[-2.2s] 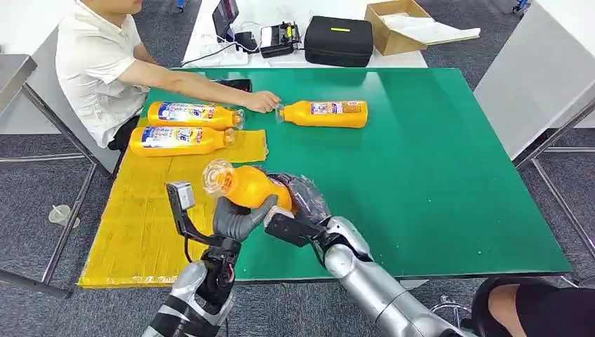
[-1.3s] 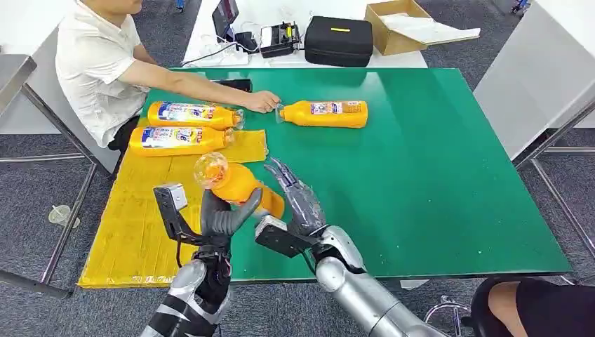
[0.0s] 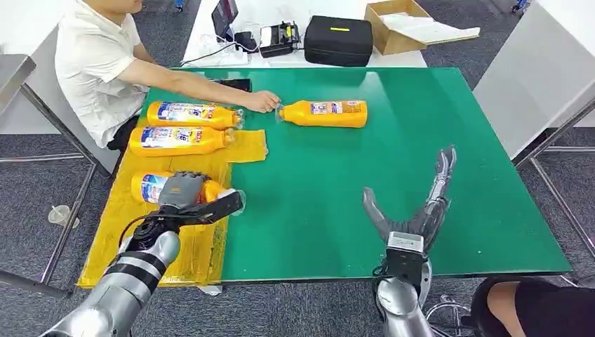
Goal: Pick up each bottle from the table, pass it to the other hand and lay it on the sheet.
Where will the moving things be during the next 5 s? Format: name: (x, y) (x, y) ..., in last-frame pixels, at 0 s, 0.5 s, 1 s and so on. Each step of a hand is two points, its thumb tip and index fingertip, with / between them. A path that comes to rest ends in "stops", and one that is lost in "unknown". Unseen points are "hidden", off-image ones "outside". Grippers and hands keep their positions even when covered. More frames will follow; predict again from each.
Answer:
orange detergent bottle: (184, 191) (184, 191) (189, 197) (189, 194) (191, 193) (192, 194) (193, 195) (193, 196) (193, 196) (194, 177) (191, 168)
orange detergent bottle: (324, 114) (324, 114) (324, 114) (324, 114) (326, 119) (336, 146) (345, 173) (355, 196) stops
left robot hand: (206, 201)/(201, 174) (208, 204)/(206, 177) (213, 209)/(215, 174) (218, 204)/(215, 168) (235, 195)/(220, 155) (247, 208)/(224, 161) (260, 220)/(228, 167) (270, 231)/(232, 171) (270, 230)/(233, 170) stops
right robot hand: (366, 189)/(443, 151) (371, 191)/(447, 154) (366, 190)/(438, 151) (365, 189)/(431, 149) (367, 193)/(430, 153) (372, 202)/(425, 160) (378, 212)/(421, 166) (384, 220)/(417, 172) (374, 220)/(398, 175) (367, 217)/(382, 174) (363, 212)/(376, 174)
person's hand: (280, 101)/(278, 107) (280, 101)/(278, 107) (280, 101)/(278, 107) (280, 101)/(278, 107) (282, 106)/(280, 113) (294, 133)/(292, 145) (306, 159)/(303, 177) (318, 182)/(315, 205) (294, 185)/(288, 208) (235, 182)/(228, 197) (229, 157)/(222, 169)

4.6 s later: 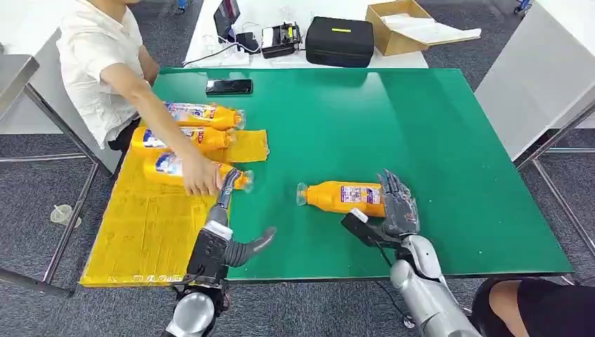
orange detergent bottle: (194, 172) (190, 167) (186, 162) (182, 157) stops
orange detergent bottle: (354, 198) (356, 194) (358, 189) (353, 185) (321, 182) (289, 179) (261, 180) (251, 190) (256, 187) stops
left robot hand: (273, 229)/(236, 170) (274, 229)/(237, 171) (274, 229)/(237, 172) (275, 229)/(239, 175) (277, 228)/(245, 181) (279, 228)/(251, 188) (280, 223)/(251, 192) (275, 208)/(233, 185) (272, 207)/(236, 185) (272, 203)/(235, 183) (274, 201)/(232, 180)
right robot hand: (366, 217)/(379, 174) (363, 210)/(375, 173) (359, 204)/(371, 173) (351, 199)/(361, 172) (324, 201)/(332, 168) (298, 203)/(302, 165) (275, 209)/(275, 165) (268, 225)/(266, 177) (271, 222)/(271, 176) (270, 222)/(273, 176) (268, 225)/(277, 177)
person's hand: (222, 182)/(215, 194) (231, 150)/(224, 163) (240, 119)/(234, 133) (250, 94)/(244, 109) (261, 95)/(256, 107) (272, 95)/(268, 106) (281, 96)/(277, 104) stops

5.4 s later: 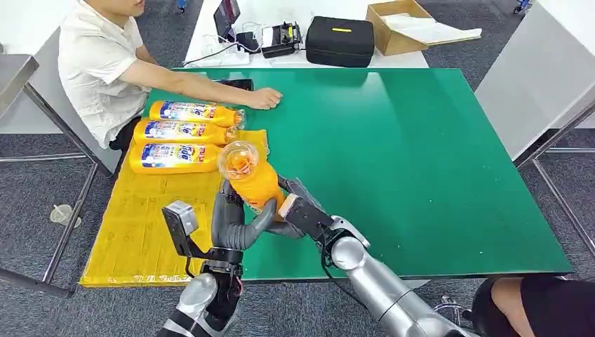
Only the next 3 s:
orange detergent bottle: (254, 183) (236, 182) (219, 181) (196, 188) (179, 200) stops
left robot hand: (273, 201)/(230, 178) (257, 201)/(222, 170) (240, 200)/(214, 163) (218, 208)/(205, 166) (201, 217)/(200, 177) (205, 214)/(202, 176) (209, 211)/(205, 175)
right robot hand: (267, 226)/(276, 177) (290, 214)/(317, 165) (314, 201)/(358, 153) (358, 199)/(423, 158) (402, 208)/(480, 178) (399, 209)/(474, 180) (396, 209)/(467, 182)

